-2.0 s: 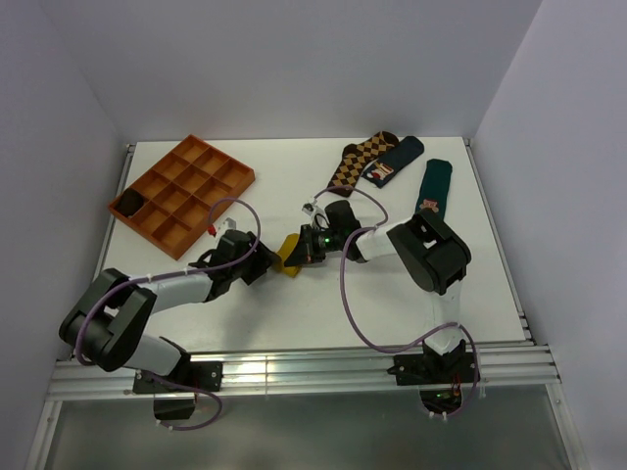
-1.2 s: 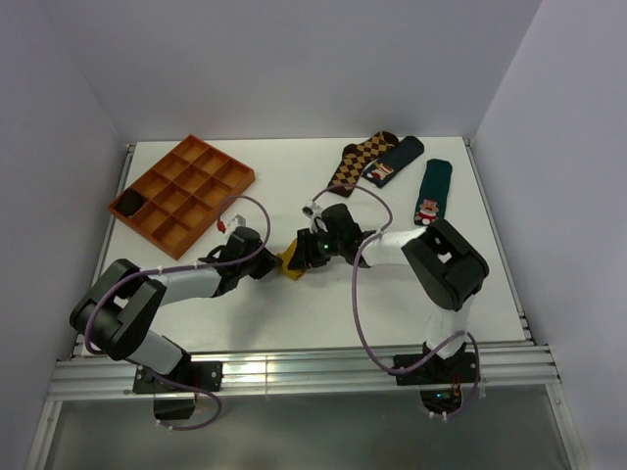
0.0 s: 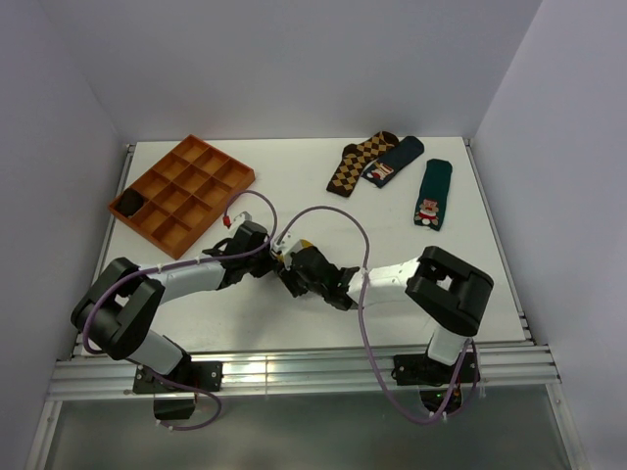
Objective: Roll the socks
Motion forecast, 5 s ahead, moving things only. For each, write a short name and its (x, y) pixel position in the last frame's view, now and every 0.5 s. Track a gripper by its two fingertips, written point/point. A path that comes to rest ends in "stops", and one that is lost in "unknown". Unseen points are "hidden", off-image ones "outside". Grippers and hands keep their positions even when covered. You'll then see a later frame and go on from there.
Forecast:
robot's left gripper: (279, 264)/(279, 263) (274, 264)/(280, 260) (263, 271)/(280, 258) (267, 268)/(282, 256) (271, 267)/(284, 257) (281, 260)/(284, 257) (283, 259)/(286, 257) (284, 259)/(287, 257) (285, 259)/(288, 258) (285, 259)/(288, 258) (268, 265)/(283, 255)
robot's right gripper: (284, 280)/(294, 270) (289, 271)/(289, 271) (292, 270)/(292, 270) (295, 269)/(295, 269) (296, 269)/(296, 269) (297, 268)/(297, 268) (298, 270)/(308, 266) (294, 276)/(306, 266) (291, 275)/(302, 264) (296, 269)/(296, 269) (291, 267)/(291, 266)

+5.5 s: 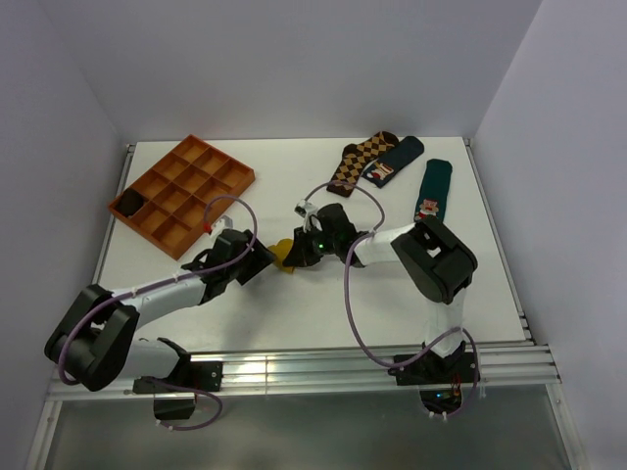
robot's left gripper: (259, 268)/(275, 256) (262, 270)/(276, 260) (266, 268)/(278, 258) (260, 265)/(272, 253) (265, 263)/(273, 254) (274, 258)/(277, 255) (275, 257)/(278, 255) (275, 257)/(278, 255) (274, 257)/(278, 254) (260, 255)/(276, 243) (254, 262)/(270, 249)
robot's right gripper: (286, 265)/(287, 264) (287, 266)/(288, 266) (289, 267)/(290, 267) (289, 269)/(290, 269) (289, 270)/(290, 270) (291, 271)/(297, 270) (290, 269)/(303, 258) (285, 280)/(296, 266) (291, 271)/(291, 271) (286, 268)/(286, 268) (285, 267)/(285, 267)

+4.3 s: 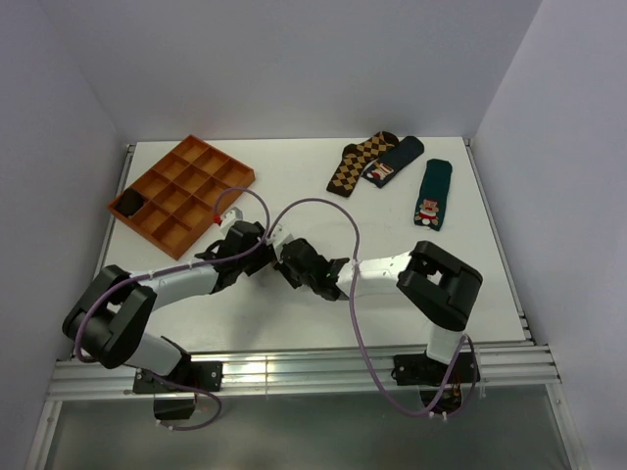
yellow sock: hidden hidden (282, 262) (281, 263) (280, 263) (277, 262) hidden (267, 261) stops
robot's left gripper: (264, 260)/(281, 248) (254, 258)/(270, 245) (258, 264)/(273, 253) (266, 260)/(273, 254) (267, 260)/(271, 256) (267, 260)/(271, 256) (264, 262)/(272, 255) (245, 272)/(259, 259) (248, 271)/(261, 258) (252, 268)/(264, 256) (254, 265)/(266, 253)

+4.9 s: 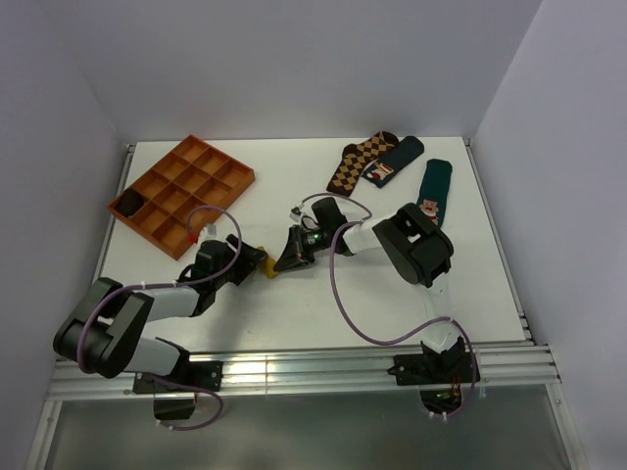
yellow sock: (266, 263) (268, 263) (272, 263) (274, 260) (279, 254) (285, 253) (251, 236) (197, 218) (176, 224) (154, 221) (147, 220)
robot's left gripper: (254, 266)/(265, 253) (257, 264)/(268, 252) (263, 261)/(274, 250) (268, 256)/(279, 246) (275, 250)/(285, 244) (281, 247)/(290, 242) (260, 243)/(269, 240) (177, 206)/(186, 200) (158, 223)/(167, 217) (144, 209)/(153, 204) (141, 209)/(150, 206)
robot's right gripper: (276, 269)/(276, 269) (279, 269)/(279, 269) (280, 268)/(280, 268) (281, 267)/(281, 267) (283, 263)/(284, 264) (300, 261)/(308, 265) (351, 237)/(371, 235) (375, 232)/(405, 227) (375, 234)/(405, 229) (373, 236)/(403, 230) (370, 237)/(400, 231)

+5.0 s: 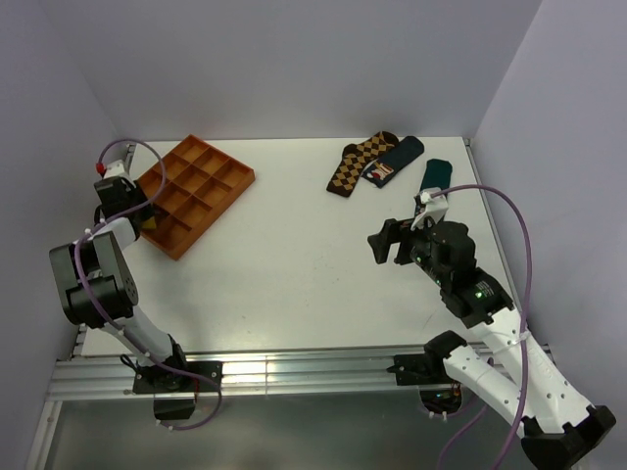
robot's left gripper: (141, 209)/(150, 206) (139, 206)/(148, 203) (140, 209)/(150, 207) (141, 209)/(151, 207) (148, 220)/(157, 219) (136, 218)/(156, 215) (111, 199)/(138, 191) (41, 182)/(83, 153) (35, 260)/(76, 231) (38, 295)/(73, 263) (58, 279)/(94, 249)
robot's right gripper: (370, 237)/(400, 231) (370, 237)/(400, 231) (371, 237)/(401, 230) (371, 238)/(400, 231) (370, 239)/(400, 232) (371, 239)/(401, 231) (375, 237)/(406, 230) (436, 230)/(473, 233) (494, 253)/(530, 264) (494, 255)/(533, 266) (487, 252)/(526, 261)

